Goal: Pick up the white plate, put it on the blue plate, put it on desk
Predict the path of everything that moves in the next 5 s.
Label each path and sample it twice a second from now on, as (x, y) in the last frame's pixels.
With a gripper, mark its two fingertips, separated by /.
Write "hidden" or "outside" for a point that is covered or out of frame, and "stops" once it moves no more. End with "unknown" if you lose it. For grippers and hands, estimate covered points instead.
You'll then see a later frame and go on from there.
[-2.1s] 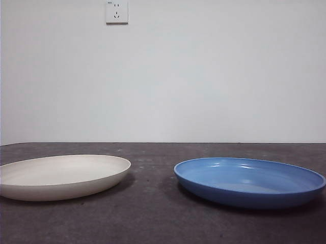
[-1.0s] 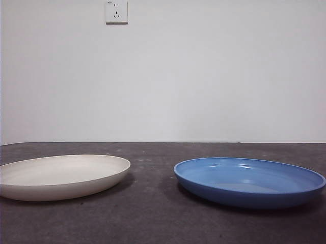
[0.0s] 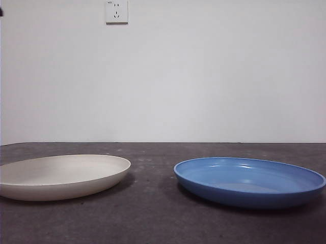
left gripper: (0, 17)/(3, 14) (24, 16)/(28, 13) (39, 12)/(44, 8) (44, 8)/(50, 3) (44, 9)/(55, 1) (34, 19)/(65, 0) (12, 50)/(53, 27) (0, 112)/(38, 91) (0, 158)/(43, 138) (0, 170)/(46, 152) (3, 172)/(41, 160)
right gripper: outside outside (304, 39)/(308, 43) (301, 31)/(304, 36) (294, 27)/(310, 39) (282, 19)/(323, 50) (287, 11)/(325, 43) outside outside outside outside

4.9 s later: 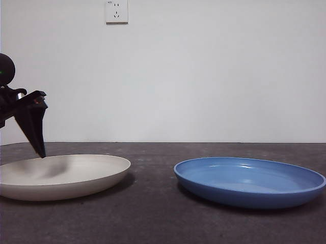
white plate: (61, 177) (68, 177) (76, 164) (125, 126) (196, 112) (240, 134) (249, 162) (248, 169) (247, 173) stops
left gripper: (0, 173)/(44, 158) (14, 171)/(28, 167) (19, 166)/(25, 164) (64, 129)/(70, 126) (128, 118)/(135, 113) (166, 136)/(173, 132) (173, 152)/(186, 147) (170, 152)/(197, 141) (156, 120)/(200, 101) outside outside

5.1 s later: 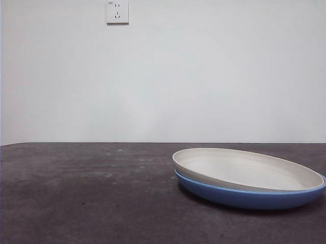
white plate: (247, 173) (247, 173) (247, 173) (247, 173) (247, 173) (247, 173) (243, 173) (236, 162) (219, 135) (166, 136) (139, 170)
blue plate: (250, 183) (250, 183) (250, 183) (250, 183) (250, 183) (250, 183) (246, 184) (239, 172) (222, 143) (170, 144) (143, 180)
right gripper: outside outside (312, 78)/(325, 99) (281, 115)/(325, 136) (271, 144)/(321, 166) (269, 161)/(313, 177) (283, 173)/(306, 179) (290, 167)/(299, 167) (274, 133)/(282, 134) (225, 134)/(233, 136) (204, 167)/(212, 169)

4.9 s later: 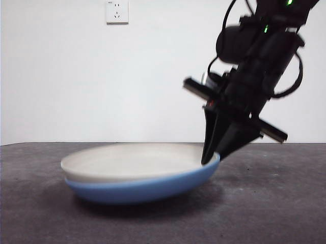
white plate: (139, 168) (142, 176) (147, 176) stops
blue plate: (143, 178) (145, 185) (149, 186) stops
right gripper: (204, 164)/(211, 166) (203, 174)/(216, 177) (194, 168)/(234, 183) (203, 95)/(256, 117) (265, 5)/(323, 38) outside outside outside outside outside outside

